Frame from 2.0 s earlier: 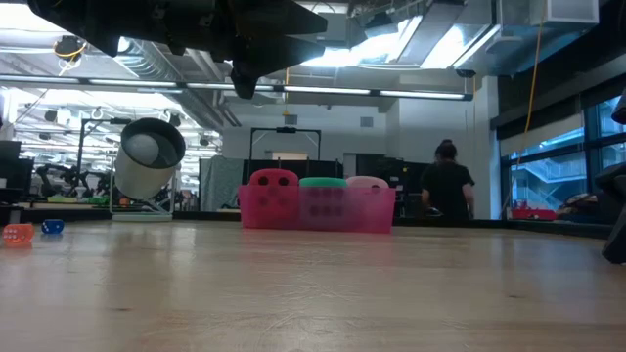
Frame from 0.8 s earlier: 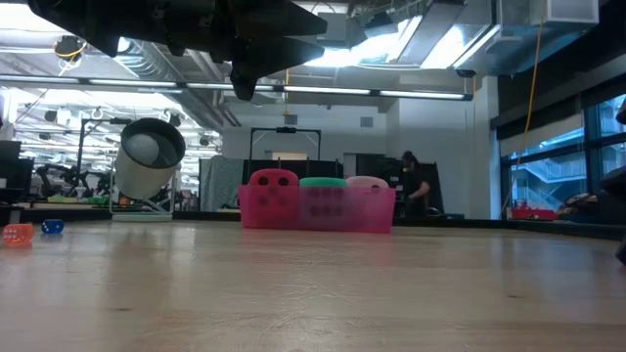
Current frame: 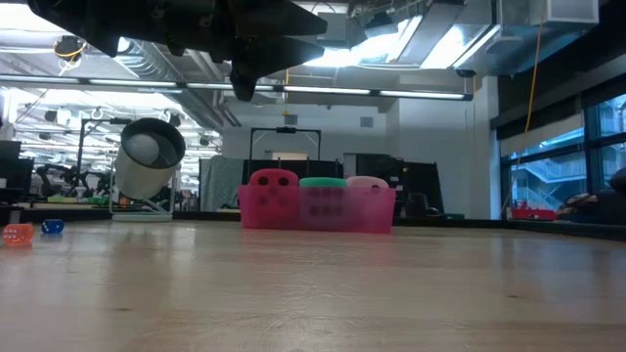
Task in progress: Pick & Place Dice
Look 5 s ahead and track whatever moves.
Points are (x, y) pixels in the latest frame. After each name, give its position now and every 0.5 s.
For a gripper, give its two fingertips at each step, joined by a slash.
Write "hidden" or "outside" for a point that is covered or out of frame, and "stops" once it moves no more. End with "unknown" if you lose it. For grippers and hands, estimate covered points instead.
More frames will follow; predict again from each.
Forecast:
robot's left gripper: (317, 45)/(317, 21) (318, 45)/(318, 19) (323, 28)/(324, 1) (381, 87)/(387, 62) (416, 78)/(423, 51) (422, 45)/(422, 13) (422, 43)/(422, 10) (421, 42)/(422, 20) (421, 40)/(421, 30) (421, 39)/(421, 31) (419, 41)/(419, 35)
robot's right gripper: outside outside/(624, 124) (480, 11)/(475, 14) (441, 56)/(438, 55) (457, 77)/(453, 74) (433, 53)/(430, 50) (409, 49)/(407, 47) (409, 50)/(407, 47) (410, 50)/(406, 46) (409, 42)/(401, 36) (407, 45)/(401, 36)

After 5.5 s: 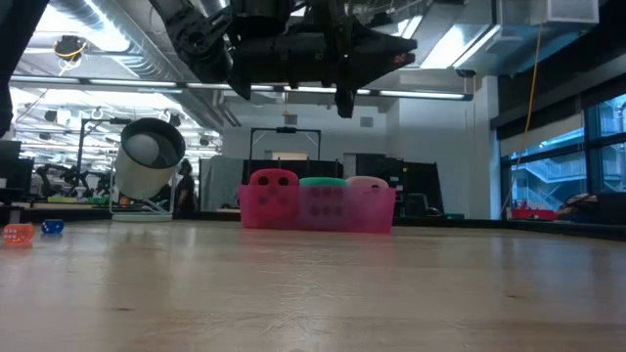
robot's left gripper: (407, 54)/(407, 49) (348, 97)/(350, 95) (333, 114)/(334, 113) (304, 138)/(306, 138) (324, 156)/(325, 156) (363, 159)/(364, 158) (365, 178)/(366, 178) (369, 182)/(370, 181) (367, 183)/(370, 183) (366, 174)/(373, 173) (361, 99)/(366, 91)
robot's right gripper: outside (480, 21)/(468, 29) (485, 49)/(477, 65) (486, 57)/(477, 74) (484, 59)/(476, 75) (485, 61)/(476, 77) (485, 62)/(477, 78) (485, 64)/(477, 79) (485, 63)/(477, 80) (485, 64)/(477, 80) (483, 57)/(475, 74)

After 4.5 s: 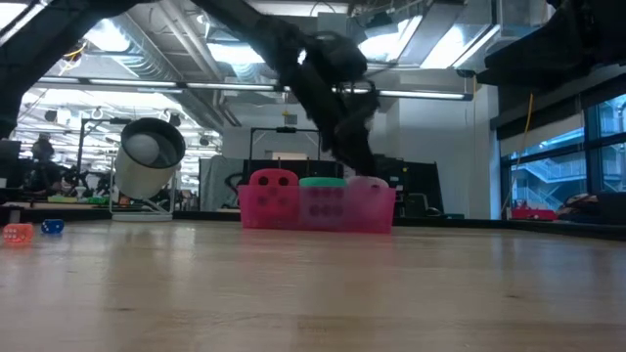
robot's left gripper: (366, 174)/(373, 173) (361, 99)/(366, 91) (306, 58)/(308, 39) (189, 72)/(191, 48) (66, 131)/(67, 121) (46, 168)/(43, 174) (37, 209)/(38, 217) (49, 212)/(54, 218) (46, 214)/(54, 219) (50, 216)/(56, 219) (53, 218)/(56, 219)
robot's right gripper: (485, 64)/(477, 80) (483, 57)/(475, 74) (488, 9)/(470, 39) (461, 32)/(447, 64) (434, 46)/(424, 80) (421, 53)/(415, 87) (428, 43)/(415, 81) (429, 40)/(415, 81) stops

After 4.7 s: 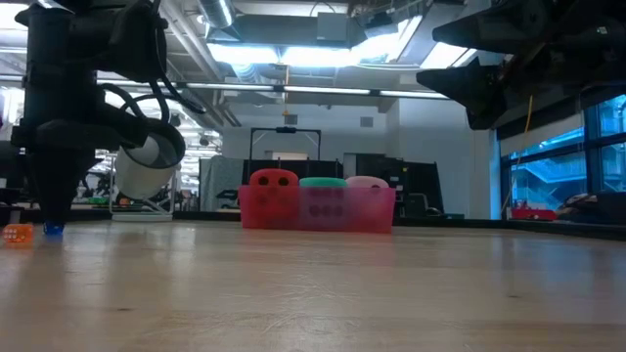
robot's left gripper: (51, 217)/(55, 219) (55, 219)/(59, 219) (50, 228)/(57, 231) (40, 234)/(45, 237) (45, 235)/(45, 235) (125, 198)/(125, 198) (256, 91)/(257, 91) (303, 55)/(304, 55) (333, 64)/(333, 65) (339, 60)/(339, 61) (338, 64)/(338, 64)
robot's right gripper: (431, 37)/(416, 79) (431, 37)/(416, 79) (433, 36)/(417, 78) (435, 35)/(418, 77) (435, 35)/(418, 77) (440, 20)/(419, 67) (403, 39)/(392, 84) (382, 44)/(371, 87) (357, 49)/(345, 91) (343, 25)/(325, 67) (340, 28)/(326, 62)

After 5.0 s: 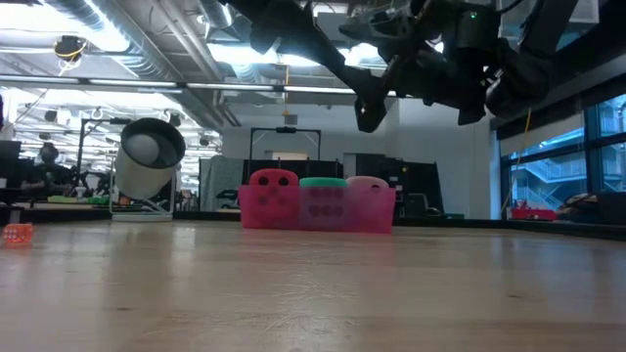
robot's left gripper: (338, 64)/(338, 64) (336, 64)/(337, 65) (333, 65)/(334, 66) (333, 75)/(334, 75) (335, 73)/(337, 76) (324, 71)/(329, 80) (298, 62)/(302, 67) (270, 81)/(275, 77) (264, 91)/(268, 82) stops
robot's right gripper: (340, 28)/(326, 62) (337, 36)/(328, 57) (334, 44)/(330, 52) (334, 47)/(331, 55) (335, 50)/(331, 58) (337, 51)/(333, 59) (341, 61)/(338, 68) (342, 108)/(342, 112) (359, 154)/(361, 156) (360, 188)/(362, 189) (361, 202)/(363, 202)

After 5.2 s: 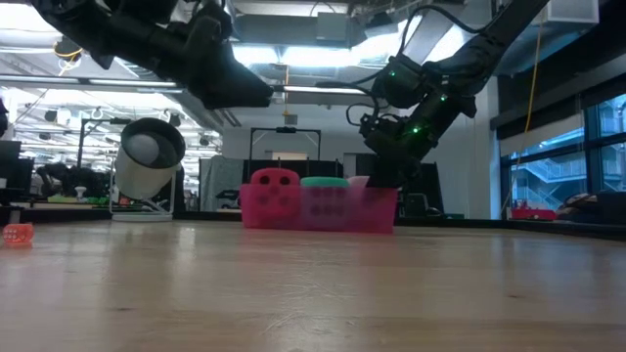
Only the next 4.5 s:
robot's left gripper: (266, 104)/(270, 96) (268, 106)/(272, 98) (256, 118)/(261, 114) (209, 116)/(207, 102) (96, 147)/(90, 122) (27, 208)/(1, 199) (36, 230)/(3, 229) (37, 236)/(5, 236) (28, 237)/(14, 237) (20, 236)/(14, 236)
robot's right gripper: (362, 203)/(364, 203) (362, 204)/(367, 205) (346, 138)/(352, 142) (384, 46)/(381, 62) (393, 20)/(386, 42) (389, 18)/(383, 44) (386, 23)/(380, 49) stops

